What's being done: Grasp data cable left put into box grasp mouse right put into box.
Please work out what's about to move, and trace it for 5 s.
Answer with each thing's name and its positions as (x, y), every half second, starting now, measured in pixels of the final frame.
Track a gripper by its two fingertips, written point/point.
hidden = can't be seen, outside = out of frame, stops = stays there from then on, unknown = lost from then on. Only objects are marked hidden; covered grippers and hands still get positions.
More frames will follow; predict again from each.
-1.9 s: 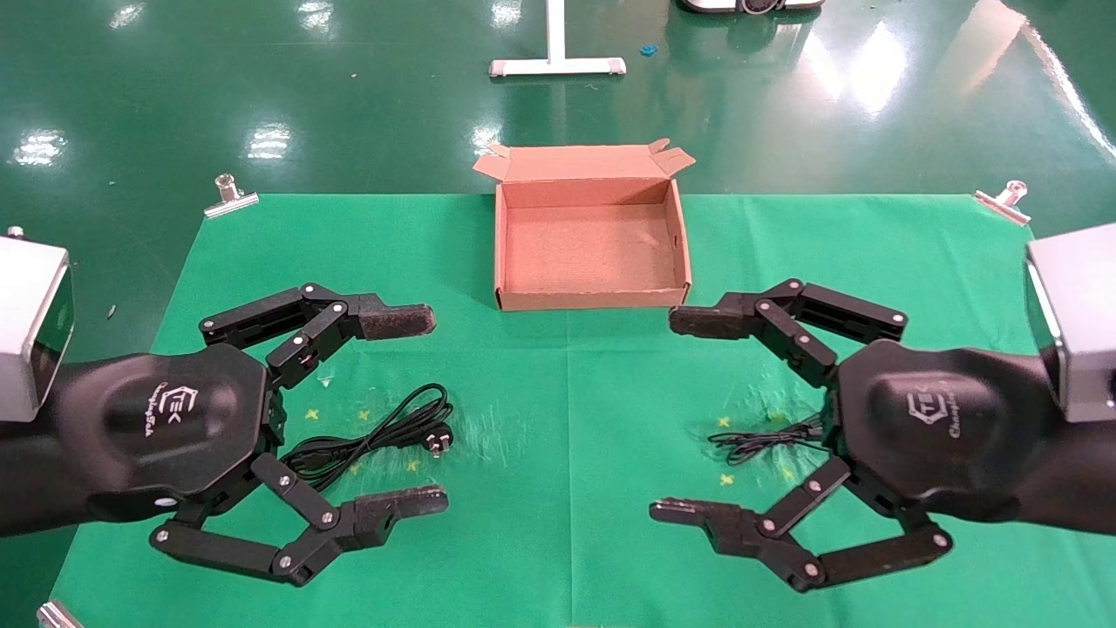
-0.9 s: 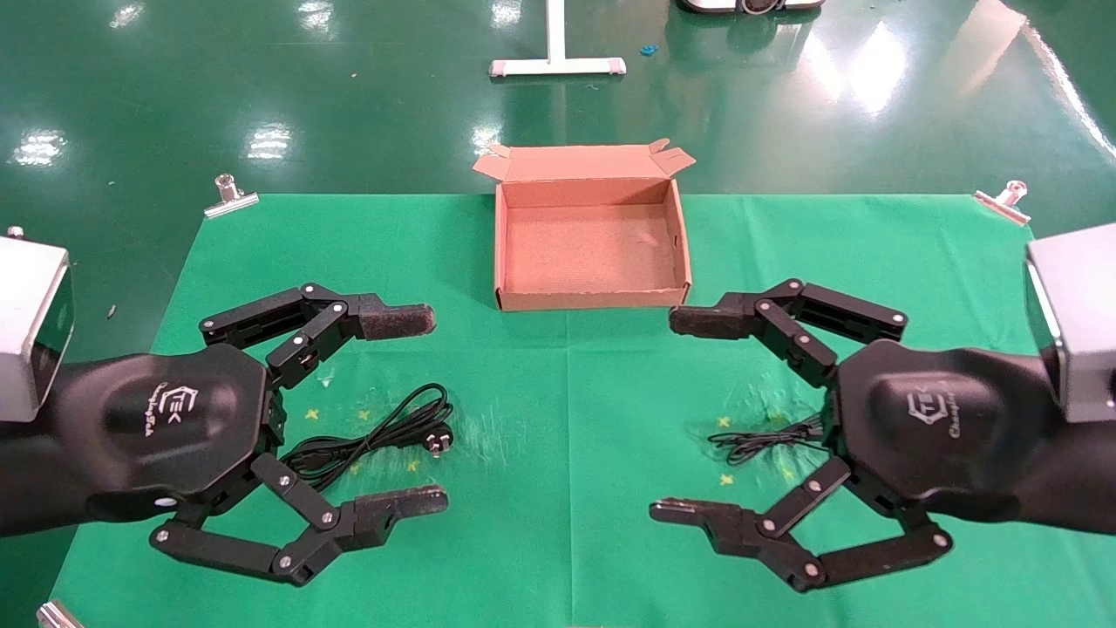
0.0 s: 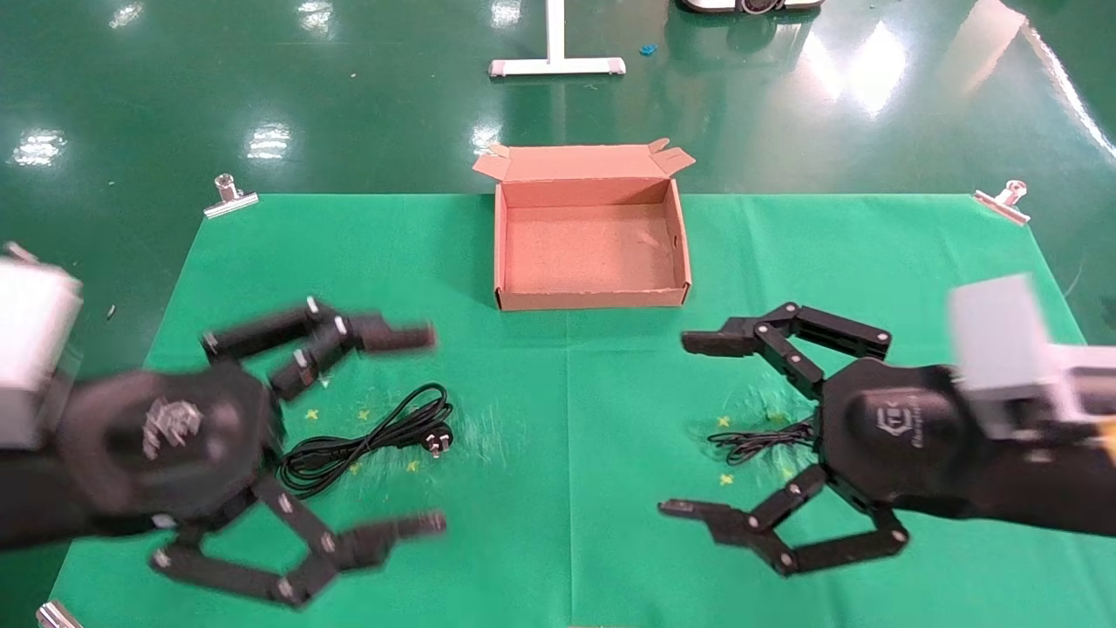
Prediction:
black coiled power cable: (364, 443) (364, 443) (364, 443) (364, 443) (364, 443) (364, 443) (364, 443) (364, 443) (364, 438) (371, 419) (388, 391)
left gripper: (436, 337)/(445, 522) (385, 379)/(404, 498) (367, 388)/(389, 468) (363, 381)/(385, 451) (359, 380)/(382, 450) (359, 380)/(382, 450) (359, 380)/(382, 450) (359, 380)/(382, 450) (363, 389)/(382, 443) (377, 412)/(384, 426) (391, 384)/(398, 397)
right gripper: (682, 342)/(657, 506) (724, 338)/(695, 481) (756, 338)/(723, 472) (769, 334)/(735, 469) (774, 345)/(743, 472) (785, 384)/(764, 487) (776, 376)/(751, 466) (774, 370)/(750, 459) (771, 377)/(752, 455) (760, 392)/(746, 434) (784, 354)/(774, 383)

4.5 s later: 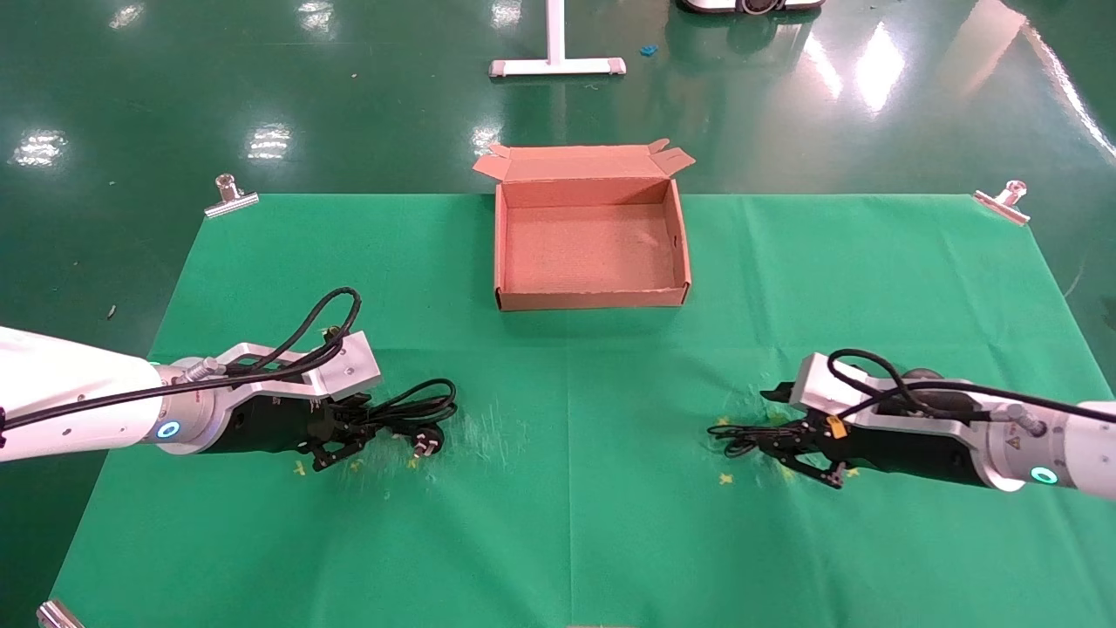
black coiled power cable: (371, 419) (388, 391) (405, 364) (440, 335) (503, 304) (566, 272) (592, 260) stops
black wired mouse: (928, 405) (921, 399) (914, 393) (903, 361) (885, 290) (867, 220) (757, 199) (574, 247) (546, 266) stops
left gripper: (377, 412)/(384, 426) (391, 384)/(398, 397) (405, 355)/(412, 369) (423, 316)/(431, 331) (449, 258)/(460, 278) (475, 201)/(488, 225) (344, 182)/(363, 205) (252, 185)/(275, 206) stops
right gripper: (760, 392)/(746, 434) (784, 354)/(774, 383) (807, 315)/(801, 332) (829, 250)/(825, 260) (848, 146)/(842, 156) (868, 42)/(860, 52) (737, 7)/(730, 19) (565, 104)/(560, 117) (574, 170)/(570, 185) (600, 196)/(588, 229) (615, 210)/(588, 269)

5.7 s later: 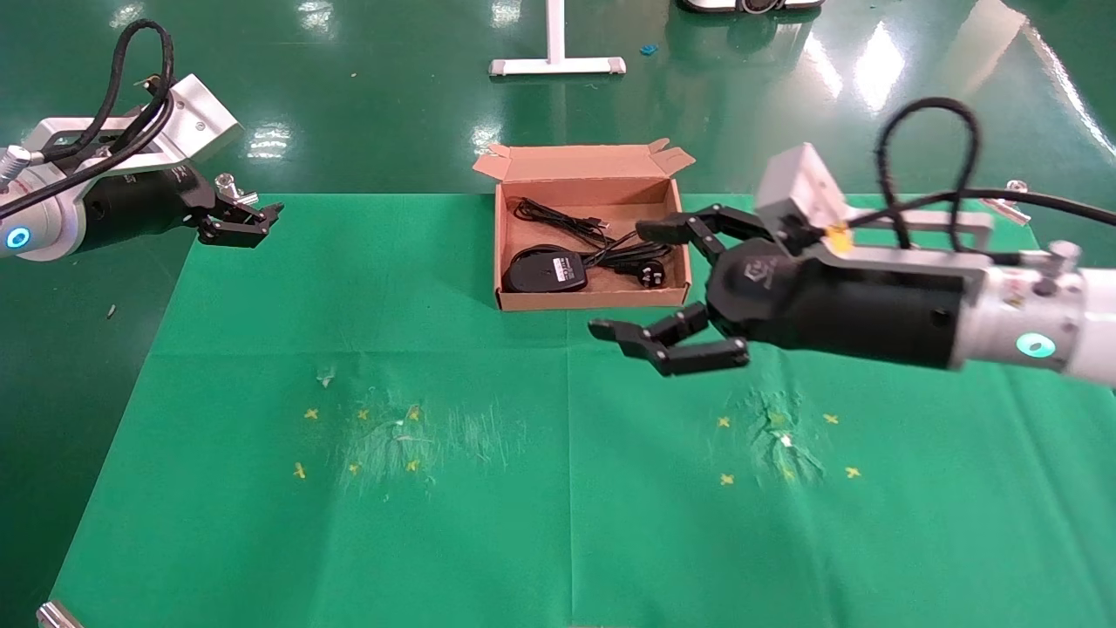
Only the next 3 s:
left gripper: (260, 185)/(282, 206) (257, 189)/(287, 216) (263, 220)/(320, 276) (339, 292)/(391, 366) (408, 332)/(447, 428) (441, 333)/(467, 470) (434, 321)/(450, 492)
right gripper: (636, 229)/(588, 326) (653, 273)/(619, 413) (671, 324)/(654, 523) (670, 321)/(652, 514) stops

